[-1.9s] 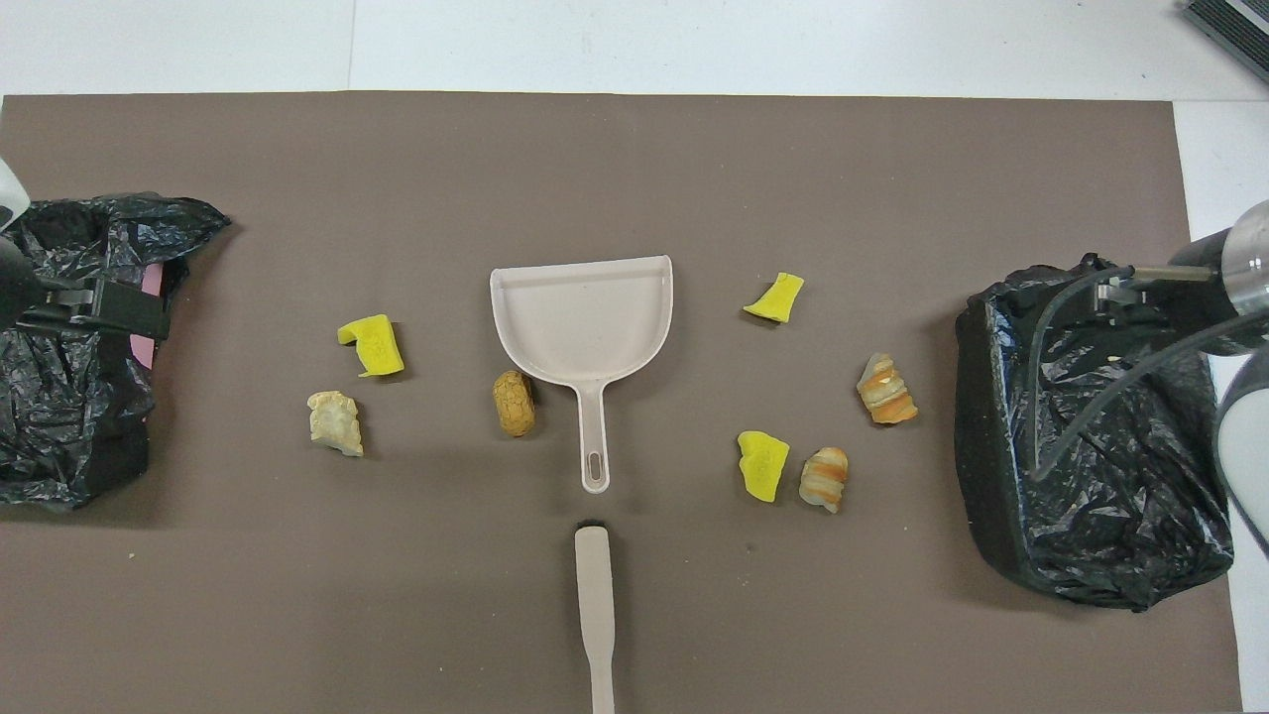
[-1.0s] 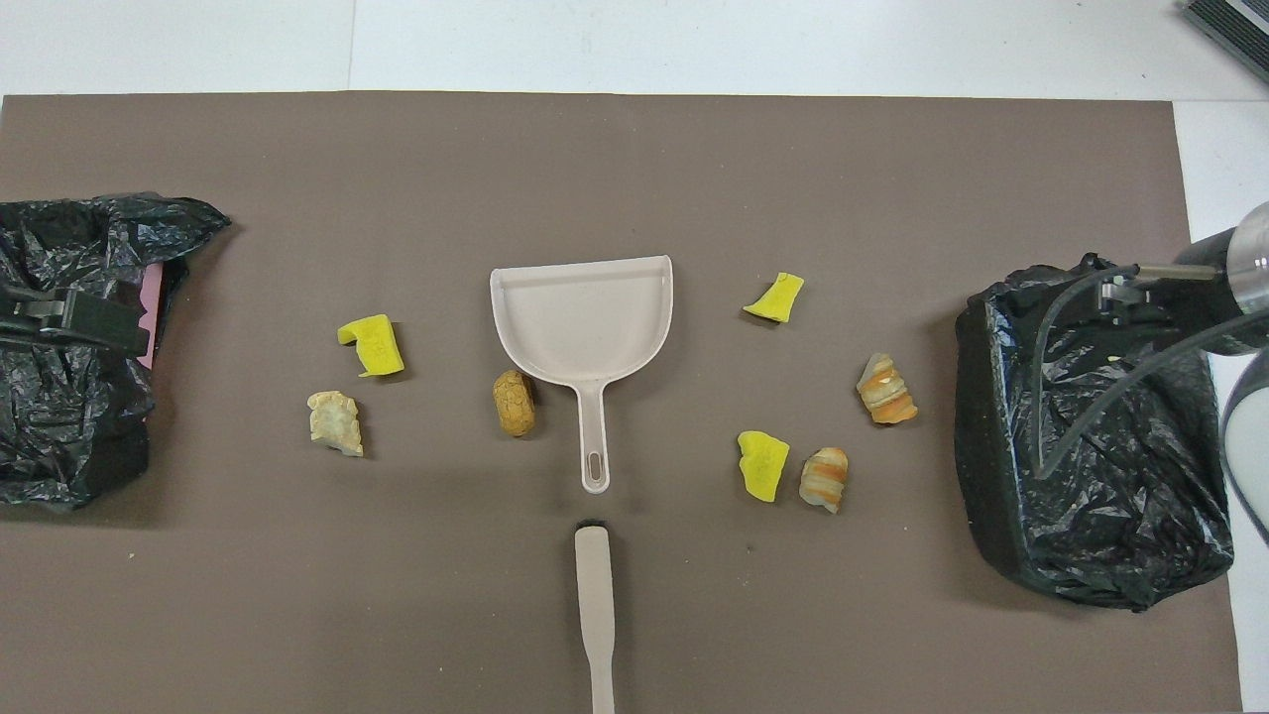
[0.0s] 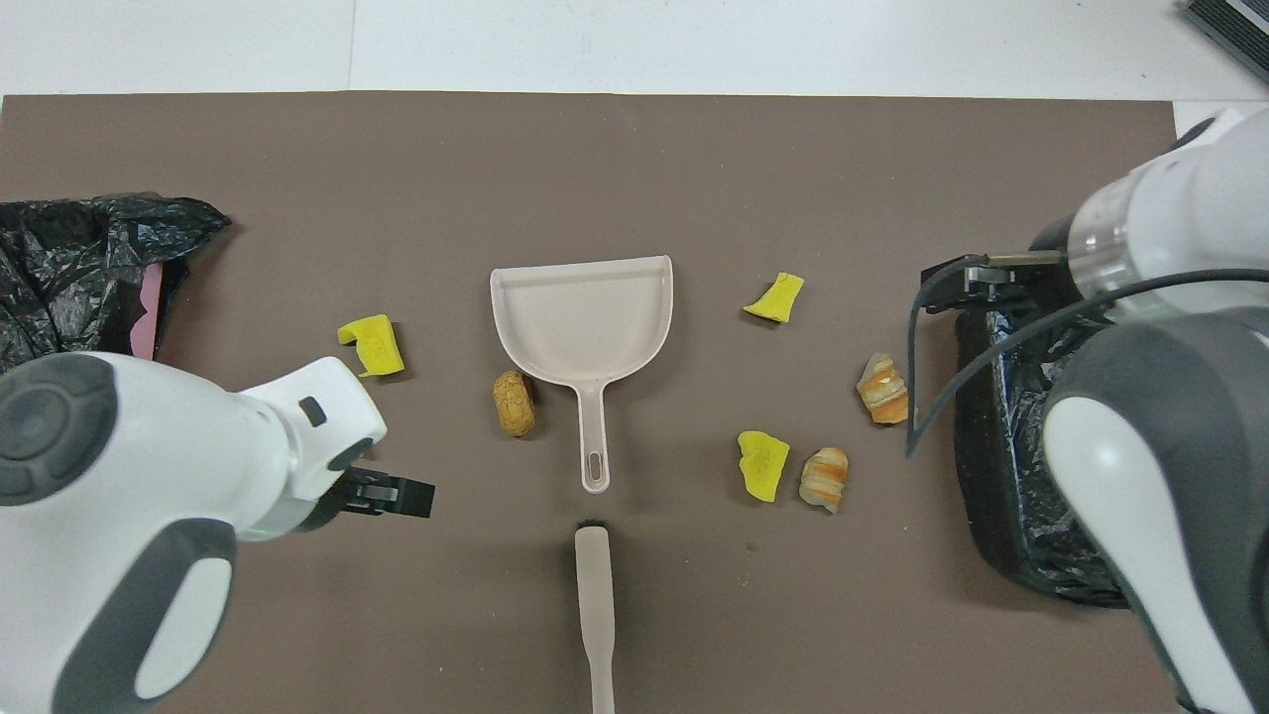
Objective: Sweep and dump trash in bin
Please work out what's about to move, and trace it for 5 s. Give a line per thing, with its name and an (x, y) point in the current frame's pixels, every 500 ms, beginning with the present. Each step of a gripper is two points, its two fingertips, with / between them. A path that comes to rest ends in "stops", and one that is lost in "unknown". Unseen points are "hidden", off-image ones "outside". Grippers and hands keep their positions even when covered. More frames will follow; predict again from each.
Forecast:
beige dustpan: (585, 341) (585, 341) (585, 341) (585, 341) (585, 341) (585, 340) (588, 326) (618, 293) (621, 333) (652, 344) (653, 363)
beige hand brush: (597, 631) (597, 631) (597, 631) (597, 631) (597, 631) (565, 627) (508, 603) (432, 536) (317, 451) (278, 428) (314, 430)
yellow L-shaped scrap: (371, 345) (371, 345) (371, 345) (371, 345) (371, 345) (371, 345) (371, 345) (371, 345) (371, 345) (371, 345) (397, 352)
pale pastry piece: hidden (335, 422) (335, 422) (335, 422) (335, 422) (335, 422) (335, 422) (335, 422) (335, 422) (335, 422) (365, 433)
brown bread nugget: (514, 403) (514, 403) (514, 403) (514, 403) (514, 403) (514, 403) (514, 403) (514, 403) (514, 403) (530, 440) (531, 442)
robot's left gripper: (412, 497)/(323, 485) (562, 580)/(478, 569) (627, 651)/(549, 643) (638, 679)/(576, 678) (616, 680)/(595, 681) (571, 665)/(549, 669) (512, 627)/(491, 633) (441, 550)/(419, 556) (304, 470)/(282, 476) (314, 457)/(293, 461) (378, 462)/(357, 462)
robot's right gripper: (1035, 303)/(932, 300) (825, 323)/(737, 325) (708, 366)/(627, 372) (643, 393)/(570, 406) (638, 421)/(568, 436) (617, 421)/(584, 427) (616, 413)/(592, 418) (691, 368)/(670, 382) (727, 365)/(716, 388) (757, 350)/(754, 375) (759, 371)/(760, 396)

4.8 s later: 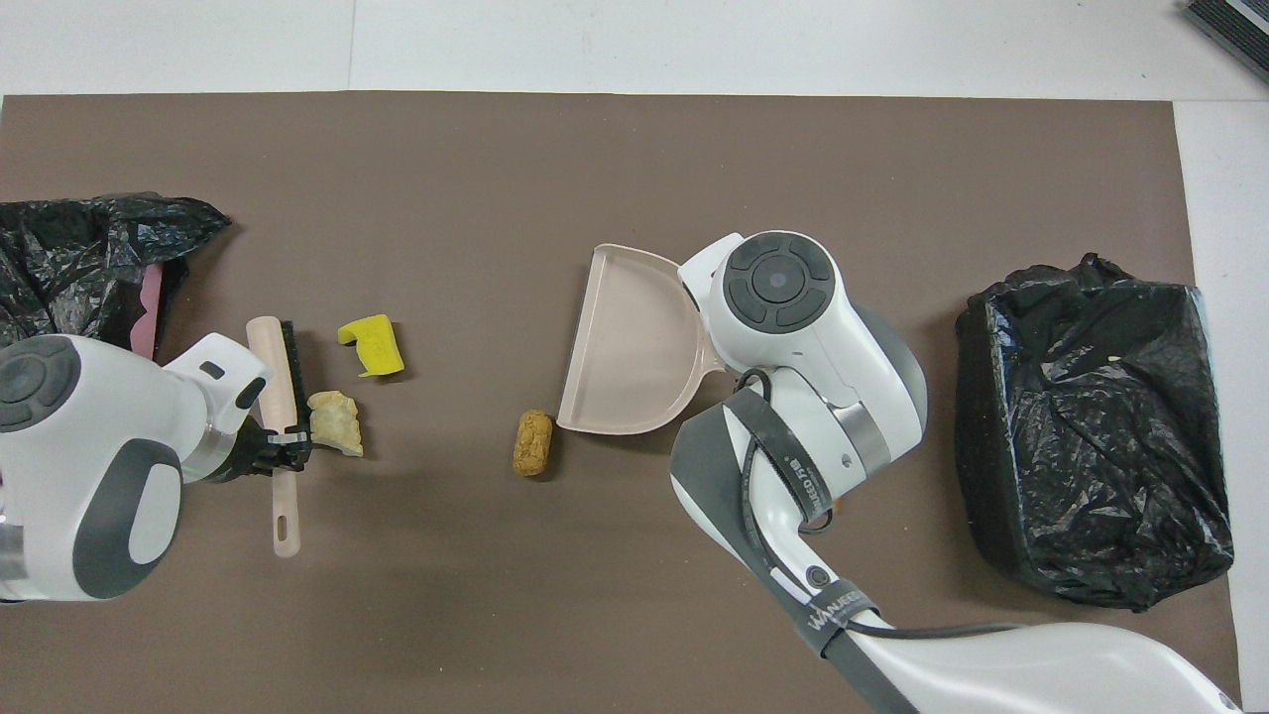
beige dustpan: (654, 347) (650, 390) (648, 409) (648, 409) (648, 409) (648, 409) (648, 409) (648, 409) (658, 401) (703, 356) (815, 327)
beige hand brush: (278, 426) (377, 437) (464, 443) (542, 445) (562, 434) (483, 455) (493, 491) (570, 513) (522, 491) (523, 523) (566, 576)
yellow L-shaped scrap: (371, 345) (442, 363) (511, 367) (577, 360) (605, 354) (603, 351) (603, 351) (603, 351) (612, 344) (665, 293) (774, 262)
pale pastry piece: (335, 422) (417, 450) (463, 453) (481, 438) hidden (490, 430) (540, 441) (628, 459) (627, 456) (671, 413) (783, 392)
brown bread nugget: (531, 442) (531, 442) (564, 432) (621, 415) (651, 413) (651, 415) (648, 413) (658, 403) (666, 395) (718, 354) (833, 329)
robot's left gripper: (355, 457)/(335, 459) (419, 473)/(399, 473) (492, 487)/(472, 490) (589, 490)/(569, 491) (544, 460)/(523, 466) (433, 492)/(413, 500) (506, 518)/(486, 522) (579, 552)/(559, 548) (540, 519)/(520, 523) (549, 561)/(528, 566) (590, 615)/(569, 618)
robot's right gripper: (763, 362)/(763, 387) (742, 385)/(743, 409) (739, 388)/(740, 413) (740, 388)/(741, 413) (740, 389)/(741, 413) (740, 389)/(741, 413) (740, 389)/(741, 413) (740, 388)/(742, 413) (750, 382)/(751, 406) (822, 340)/(821, 366) (1018, 311)/(1017, 340)

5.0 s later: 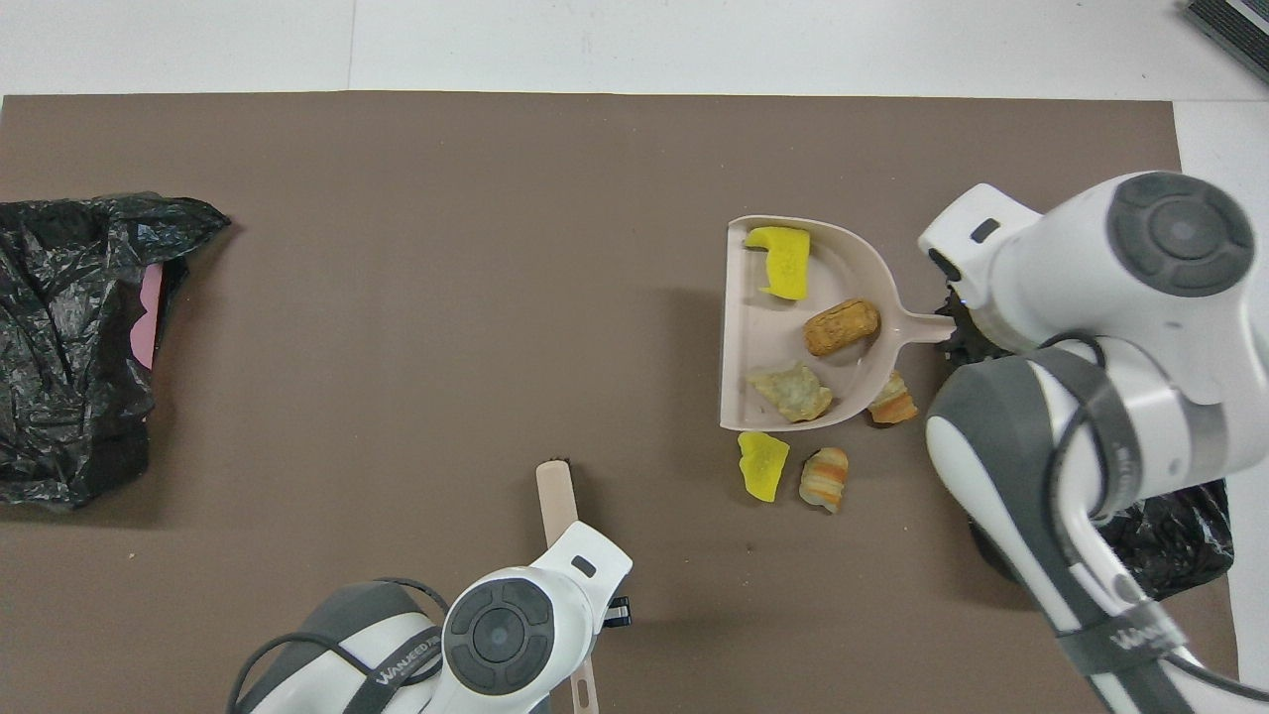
beige dustpan: (823, 325) (1070, 342) (1202, 383) (1207, 408) (1198, 421) (1201, 429) (1198, 441) (1197, 452) (1199, 456) (1196, 435) (1194, 402)
yellow L-shaped scrap: (781, 260) (1030, 274) (1155, 314) (1146, 342) (1140, 355) (1145, 367) (1136, 384) (1124, 402) (1113, 412) stops
pale pastry piece: (791, 391) (1032, 412) (1161, 449) (1144, 469) (1058, 458) (1039, 453) stops
brown bread nugget: (841, 327) (1087, 346) (1220, 379) (1154, 409) (1051, 385) (1061, 351) stops
robot's left gripper: (590, 614)/(569, 618) (602, 587)/(549, 598) (549, 464)/(475, 487) (417, 365)/(335, 381) (276, 316)/(189, 327) (167, 310)/(66, 314) (158, 337)/(57, 334) (135, 345)/(29, 341) (120, 338)/(9, 331) stops
robot's right gripper: (1034, 311)/(1033, 340) (1259, 334)/(1257, 365) outside outside outside outside outside outside outside outside outside

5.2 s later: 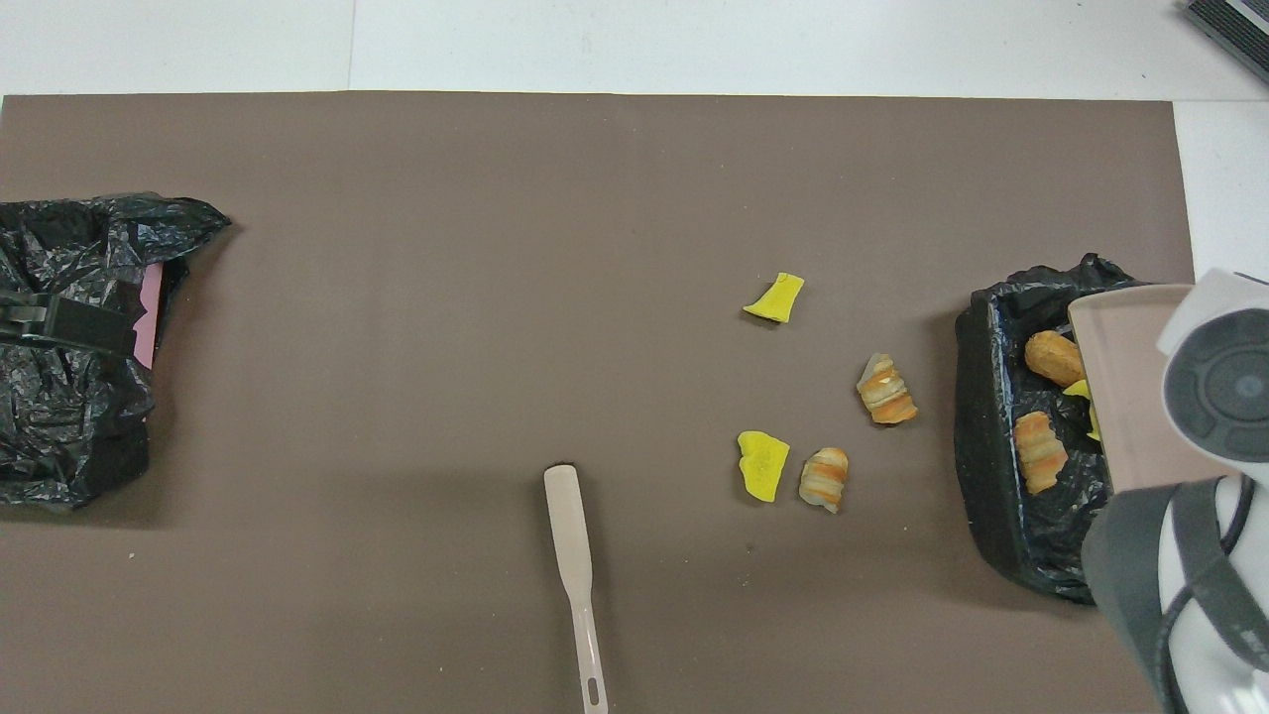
beige dustpan: (1194, 393) (875, 223) (725, 213) (630, 253) (573, 294) (568, 301) stops
robot's left gripper: (122, 342)/(11, 334) (123, 342)/(11, 335) (123, 344)/(12, 336) (124, 351)/(14, 343) (128, 363)/(18, 355) (167, 366)/(62, 355) (259, 363)/(162, 344) (365, 339)/(282, 314) (479, 326)/(402, 309) (563, 350)/(488, 339) (593, 371)/(540, 375)
robot's right gripper: (1254, 276)/(1258, 311) (980, 250)/(963, 277) (790, 284)/(764, 296) (640, 334)/(614, 335) (578, 370)/(553, 371) (580, 374)/(556, 375) (592, 372)/(536, 375) (614, 465)/(547, 473) (611, 605)/(545, 620) (614, 652)/(555, 667) (604, 653)/(574, 660)

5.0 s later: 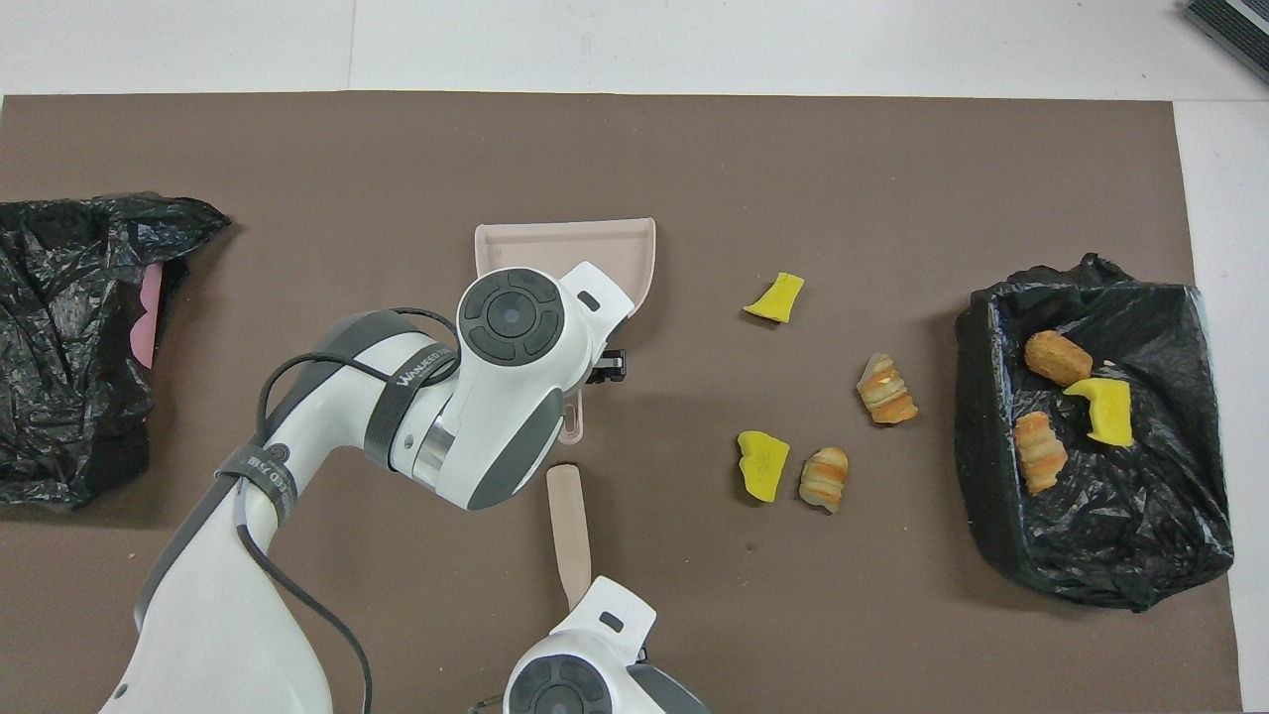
beige dustpan: (567, 305) (562, 304) (563, 305) (558, 304) (526, 269) (456, 224) (441, 220) (464, 274) (487, 349) (516, 404) (542, 420)
beige hand brush: (575, 579) (572, 581) (574, 576) (587, 570) (650, 564) (805, 504) (851, 494) (781, 485) (746, 437) (818, 400) (909, 414)
rounded yellow scrap: (761, 464) (761, 464) (761, 464) (761, 464) (761, 464) (761, 464) (761, 464) (726, 442) (688, 419) (670, 409) (670, 409)
small striped croissant piece: (823, 478) (823, 478) (823, 478) (823, 478) (823, 478) (823, 478) (823, 478) (773, 449) hidden hidden (712, 413)
robot's left gripper: (596, 372)/(537, 374) (577, 373)/(553, 375) (576, 378)/(542, 379) (567, 374)/(543, 375) (513, 333)/(487, 332) (411, 312)/(386, 304) (379, 309)/(359, 292) (372, 314)/(363, 290) (377, 370)/(376, 344) (416, 429)/(414, 404) (451, 458)/(446, 434)
robot's right gripper: (604, 654)/(573, 661) (601, 650)/(574, 656) (598, 646)/(577, 651) (617, 649)/(594, 652) (695, 639)/(672, 639) (815, 582)/(792, 577) (847, 589)/(826, 580) (768, 578)/(748, 570) (718, 509)/(697, 503) (832, 466)/(809, 461) (905, 487)/(883, 482)

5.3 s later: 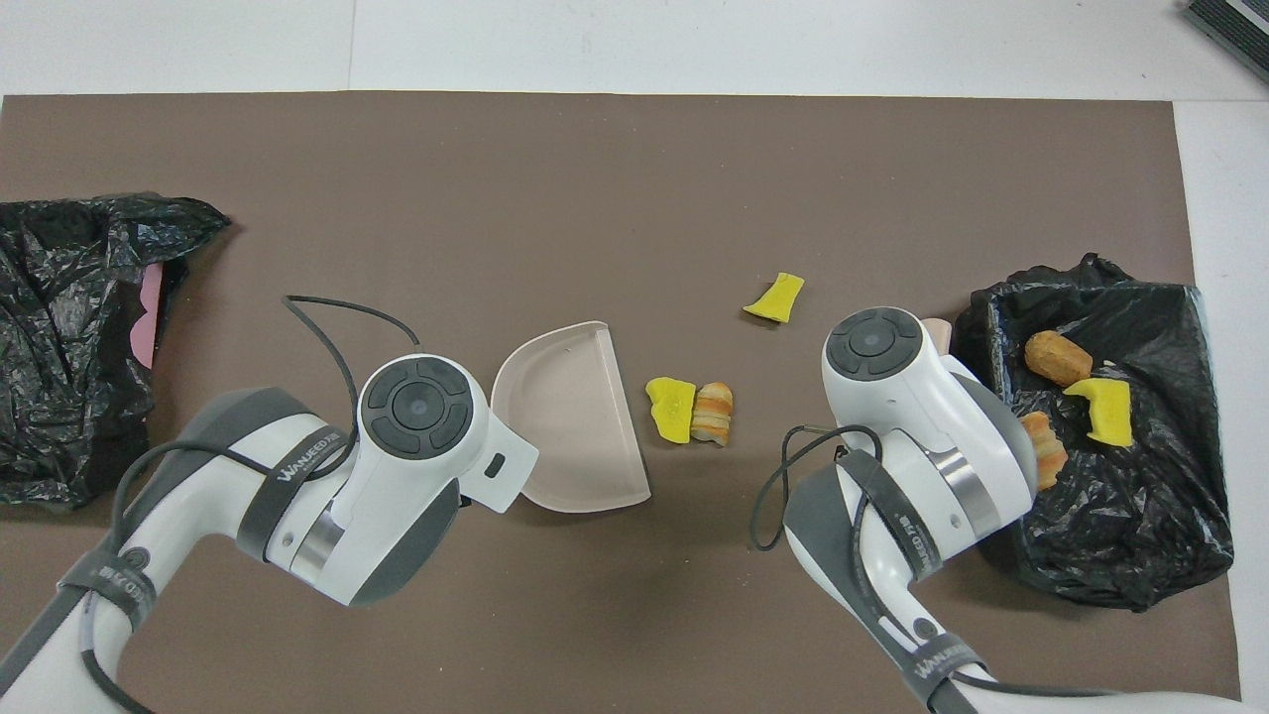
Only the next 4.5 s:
beige hand brush: (914, 430) (843, 425) (787, 393) (836, 375) (803, 421) (709, 450) (728, 392) (818, 306) (792, 311) (734, 356)
small flared yellow scrap: (775, 298) (775, 298) (752, 284) (748, 282) (748, 282) (748, 282) (748, 282) (748, 282) (732, 287) (683, 329)
rounded yellow scrap: (670, 409) (670, 409) (655, 417) (652, 418) (641, 427) (582, 456) (557, 468) stops
small striped croissant piece: (712, 413) (712, 413) (703, 416) (702, 416) (695, 421) (650, 444) (633, 453) (633, 449) (632, 441) (632, 438)
striped croissant piece: hidden (815, 381) (746, 377) (735, 377) (718, 378) (618, 394) (575, 401) (572, 399) stops
robot's left gripper: (452, 460)/(447, 436) (456, 466)/(451, 441) (456, 467)/(451, 442) (456, 467)/(451, 443) (457, 471)/(451, 447) (457, 474)/(450, 450) (457, 476)/(450, 452) (457, 478)/(449, 454) stops
robot's right gripper: (918, 503)/(895, 502) (854, 482)/(833, 486) (807, 456)/(785, 460) (890, 425)/(867, 430) (843, 488)/(823, 495) (718, 537)/(697, 543) (734, 481)/(713, 486) (863, 360)/(842, 366) (830, 348)/(811, 355) (740, 435)/(722, 444)

